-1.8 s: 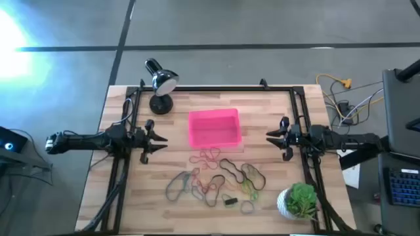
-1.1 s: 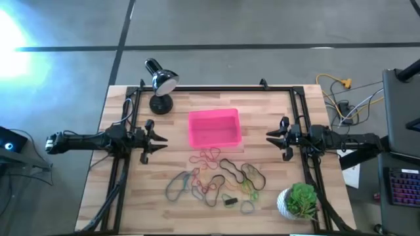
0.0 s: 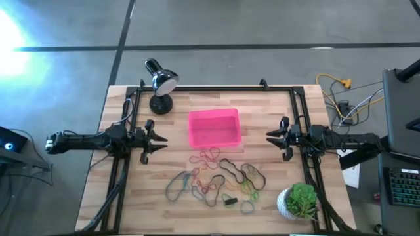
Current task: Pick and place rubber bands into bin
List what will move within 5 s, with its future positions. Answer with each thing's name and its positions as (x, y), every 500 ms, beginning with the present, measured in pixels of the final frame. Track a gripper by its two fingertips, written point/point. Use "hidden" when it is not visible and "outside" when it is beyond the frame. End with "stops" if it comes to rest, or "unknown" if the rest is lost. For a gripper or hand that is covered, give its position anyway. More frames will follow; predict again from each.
robot's left gripper: (169, 143)/(169, 146) (169, 143)/(169, 146) (169, 142)/(169, 146) (169, 142)/(169, 146) (168, 138)/(168, 142) (166, 135)/(165, 139) (173, 140)/(172, 144) (175, 141)/(174, 145) (176, 142)/(175, 146) stops
robot's right gripper: (265, 139)/(265, 135) (265, 139)/(265, 135) (265, 139)/(265, 135) (265, 138)/(265, 135) (273, 132)/(273, 128) (278, 131)/(278, 127) (254, 145)/(253, 142) (250, 155)/(250, 151) (249, 167)/(249, 163) (247, 164)/(248, 161) (247, 164)/(247, 162)

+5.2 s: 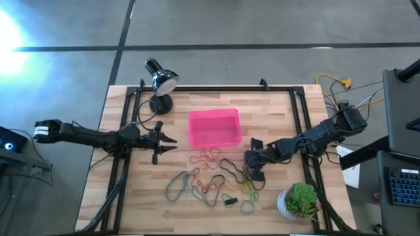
black rubber band: (254, 177) (249, 172) (237, 144) (228, 125) (228, 122) (225, 122) stops
robot's left gripper: (178, 142)/(177, 146) (178, 143)/(177, 146) (178, 142)/(177, 146) (178, 141)/(178, 145) (178, 141)/(178, 145) (180, 143)/(179, 147) (181, 159)/(180, 162) (186, 173)/(185, 177) (188, 172)/(187, 176) (185, 169)/(184, 173) (185, 168)/(185, 168)
robot's right gripper: (247, 163)/(247, 163) (241, 162)/(241, 162) (236, 136)/(236, 136) (229, 116)/(229, 116) (224, 114)/(224, 114) (223, 120)/(224, 115) (229, 155)/(228, 149) (236, 167)/(235, 163) (237, 169)/(236, 166) stops

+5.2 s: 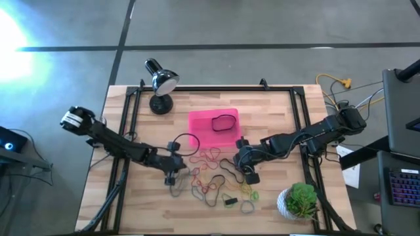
large teal rubber band: (179, 182) (188, 164) (196, 147) (203, 133) (204, 134) stops
small blue rubber band: (182, 182) (187, 176) (192, 170) (196, 165) stops
robot's left gripper: (187, 166)/(187, 166) (200, 137)/(200, 137) (199, 115)/(199, 115) (204, 119)/(205, 121) (205, 123)/(207, 126) (203, 124)/(204, 127) (205, 125)/(206, 128) (204, 131)/(205, 135) stops
robot's right gripper: (236, 169)/(235, 166) (235, 165)/(234, 162) (235, 164)/(234, 162) (235, 164)/(234, 162) (235, 167)/(235, 165) (233, 168)/(233, 165) (233, 165)/(233, 162) (231, 164)/(231, 162) (231, 165)/(231, 163) (231, 164)/(231, 164) (229, 160)/(229, 159)

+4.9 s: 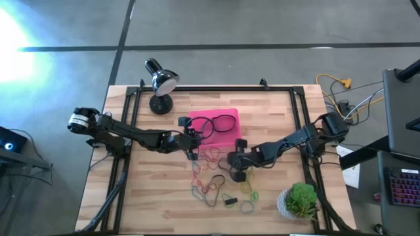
thick black rubber band: (230, 170) (229, 148) (228, 130) (222, 124) (222, 130) stops
robot's left gripper: (203, 132)/(203, 135) (203, 132)/(203, 135) (203, 132)/(203, 135) (203, 132)/(203, 136) (203, 132)/(203, 136) (206, 153)/(206, 156) (209, 173)/(208, 176) (201, 176)/(200, 179) (193, 174)/(191, 177) stops
robot's right gripper: (229, 160)/(229, 160) (228, 147)/(228, 147) (229, 117)/(230, 117) (225, 118)/(225, 118) (223, 122)/(224, 118) (224, 137)/(224, 133) (230, 163)/(230, 160) (222, 176)/(221, 173) (216, 179)/(216, 176) stops

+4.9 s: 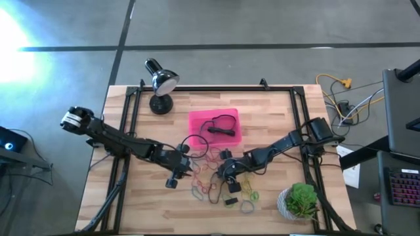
thin black rubber band: (216, 187) (216, 187) (216, 187) (216, 187) (215, 181) (216, 150) (218, 118) stops
robot's left gripper: (192, 172)/(191, 175) (192, 171)/(191, 175) (192, 171)/(192, 175) (192, 171)/(192, 174) (192, 171)/(191, 174) (193, 171)/(192, 174) (193, 171)/(192, 174) (193, 171)/(192, 174) (193, 171)/(192, 174) (195, 171)/(194, 175) (207, 179)/(206, 182)
robot's right gripper: (218, 176)/(218, 176) (218, 176)/(217, 171) (220, 175)/(219, 170) (220, 173)/(220, 173) (217, 167)/(217, 167) (214, 141)/(214, 141) (218, 113)/(218, 113) (220, 113)/(220, 113) (221, 120)/(222, 115) (228, 143)/(228, 137) (234, 166)/(233, 161)

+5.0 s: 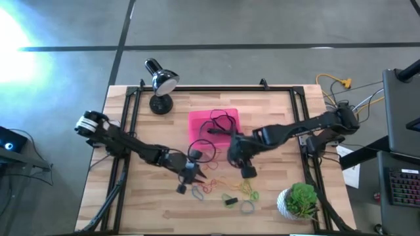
robot's left gripper: (207, 179)/(206, 182) (216, 185)/(214, 188) (208, 177)/(207, 180) (207, 178)/(206, 181) (207, 179)/(206, 182) (206, 181)/(205, 184) (208, 176)/(207, 179) (204, 169)/(204, 172) (203, 165)/(203, 168) (202, 166)/(202, 169) (202, 168)/(202, 171)
robot's right gripper: (234, 166)/(233, 161) (248, 160)/(248, 155) stops

